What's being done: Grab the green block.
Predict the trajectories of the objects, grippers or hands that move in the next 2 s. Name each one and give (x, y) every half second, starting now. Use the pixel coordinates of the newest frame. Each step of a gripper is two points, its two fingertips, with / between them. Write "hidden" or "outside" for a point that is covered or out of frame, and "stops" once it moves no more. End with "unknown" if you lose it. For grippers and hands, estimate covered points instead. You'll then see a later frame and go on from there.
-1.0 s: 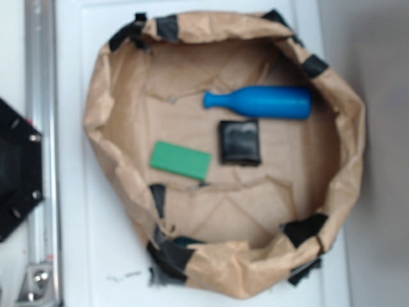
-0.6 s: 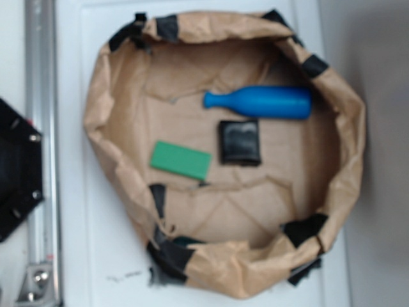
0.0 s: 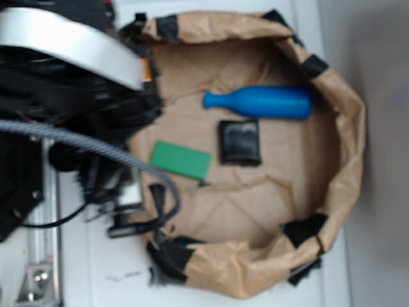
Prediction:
green block: (181, 161) (181, 161) (179, 163) (166, 166) (153, 170)
robot gripper: (102, 109)/(150, 112) (169, 115)/(217, 124) (181, 138)/(225, 148) (171, 141)/(218, 145) (161, 144)/(211, 141)

